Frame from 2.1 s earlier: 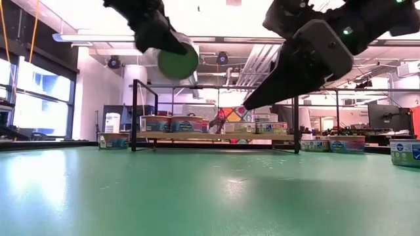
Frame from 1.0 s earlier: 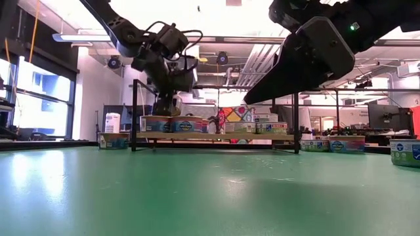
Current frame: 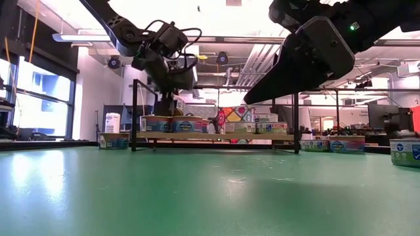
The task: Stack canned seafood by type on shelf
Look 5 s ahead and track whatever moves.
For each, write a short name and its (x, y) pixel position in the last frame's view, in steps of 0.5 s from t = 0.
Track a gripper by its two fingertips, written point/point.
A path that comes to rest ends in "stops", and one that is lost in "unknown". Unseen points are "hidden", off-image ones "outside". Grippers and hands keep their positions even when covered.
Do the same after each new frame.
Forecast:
blue and orange Wild Planet can: (172, 108) (173, 108) (174, 108) (172, 108) (171, 107) (170, 107) (169, 106) (169, 106) (169, 106) (170, 105) (173, 99)
robot's left gripper: (178, 95)/(176, 111) (171, 80)/(171, 95) (185, 68)/(190, 73) (190, 82)/(190, 82) (185, 100)/(185, 100) (184, 98)/(184, 98) (183, 88)/(181, 89) (183, 91)/(177, 95) (176, 102)/(168, 106) (176, 104)/(169, 107) (177, 95)/(172, 100)
robot's right gripper: (245, 101)/(246, 99) (245, 101)/(246, 100) (240, 103)/(243, 101) (235, 99)/(238, 100) (237, 101)/(239, 101) (237, 102)/(239, 102) (238, 102)/(240, 102) stops

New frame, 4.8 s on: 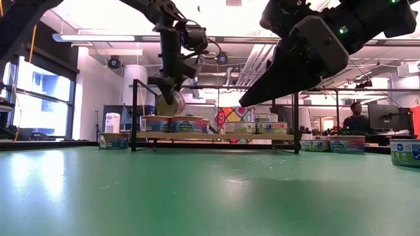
blue and orange Wild Planet can: (170, 104) (178, 91) (178, 97) (169, 104) (168, 105) (168, 106) (167, 108) (168, 110) (168, 112) stops
robot's left gripper: (176, 100)/(170, 104) (182, 88)/(180, 93) (183, 89)/(181, 97) (173, 98)/(172, 106) (172, 102)/(170, 111) (170, 104)/(166, 116) (169, 106)/(165, 118) (169, 106)/(164, 117) (167, 106)/(163, 116) (168, 102)/(165, 111) (174, 96)/(176, 103)
robot's right gripper: (240, 104)/(240, 105) (246, 105)/(245, 105) (250, 104)/(248, 104) (247, 102)/(245, 101) stops

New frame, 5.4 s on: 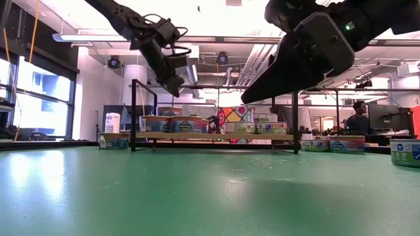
green Bumble Bee tuna can: (414, 153) (414, 153) (414, 153) (414, 153) (414, 153) (414, 153) (373, 154) (303, 155) (288, 155) (283, 153) (283, 148)
robot's left gripper: (179, 96)/(179, 96) (176, 110)/(176, 110) (174, 113)/(174, 113) (178, 106)/(178, 106) (183, 70)/(183, 70) (161, 53)/(161, 53) (172, 44)/(172, 44) (189, 53)/(189, 53) (284, 89)/(284, 89) (274, 139)/(274, 139) (271, 133)/(271, 133)
robot's right gripper: (241, 100)/(241, 100) (241, 100)/(241, 100) (241, 100)/(241, 100) (241, 100)/(241, 100) (267, 71)/(264, 77) outside outside (280, 53)/(280, 54) (366, 122)/(365, 122) (370, 119)/(370, 120) (361, 112)/(361, 112)

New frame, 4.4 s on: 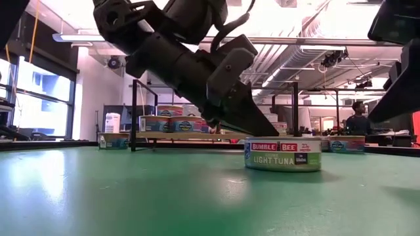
green Bumble Bee tuna can: (283, 154) (283, 149) (284, 145) (268, 131) (285, 131) (283, 131) (266, 131) (258, 130) (257, 130) (254, 107) (246, 83)
robot's left gripper: (275, 139)/(275, 139) (275, 124)/(275, 124) (268, 146)/(268, 146) (255, 161)/(255, 161) (256, 160)/(256, 160) (240, 158)/(240, 158) (196, 126)/(196, 126) (232, 127)/(232, 127) (241, 119)/(241, 119) (200, 112)/(200, 112) (150, 126)/(150, 126)
robot's right gripper: (371, 121)/(371, 121) (362, 112)/(361, 112) (348, 86)/(348, 87) (338, 88)/(321, 90) (323, 99)/(303, 92) (321, 135)/(304, 129) (332, 90)/(298, 106) (297, 103)/(274, 99) (268, 110)/(246, 108) (263, 116)/(247, 114) (239, 66)/(237, 62)

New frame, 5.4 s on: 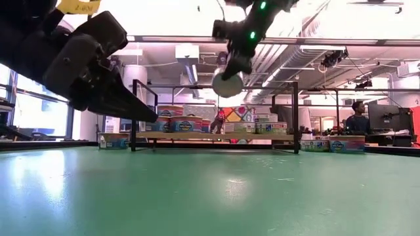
green Bumble Bee tuna can: (228, 83) (235, 113) (238, 117) stops
robot's left gripper: (156, 117)/(156, 117) (157, 116)/(157, 116) (157, 116)/(157, 116) (157, 116)/(157, 116) (157, 115)/(157, 115) (157, 112)/(157, 112) (158, 109)/(158, 109) (162, 112)/(162, 112) stops
robot's right gripper: (223, 77)/(224, 72) (228, 112)/(229, 107) (233, 118)/(232, 110) (234, 115)/(232, 106) (224, 91)/(225, 89) (315, 78)/(311, 79) outside outside outside outside (399, 120)/(399, 120)

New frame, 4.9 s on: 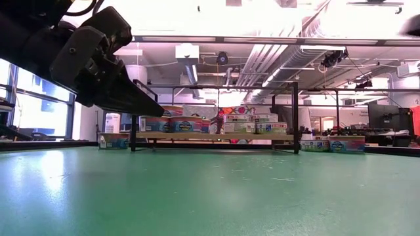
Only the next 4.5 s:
blue and pink Wild Planet can: hidden (383, 154) (383, 154) (383, 154) (314, 151) (245, 148) (225, 146) (222, 145) (222, 144) (223, 136)
robot's left gripper: (162, 111)/(162, 111) (162, 111)/(162, 111) (201, 66)/(201, 66) (324, 66)/(324, 66) (309, 119)/(309, 119) (255, 139)/(255, 139) (236, 113)/(236, 113) (226, 137)/(226, 137) (225, 128)/(225, 128) (222, 135)/(222, 135)
robot's right gripper: outside (230, 93)/(230, 93) (335, 103)/(335, 103) outside (389, 177)/(389, 177) (266, 158)/(266, 158) (274, 158)/(274, 158) stops

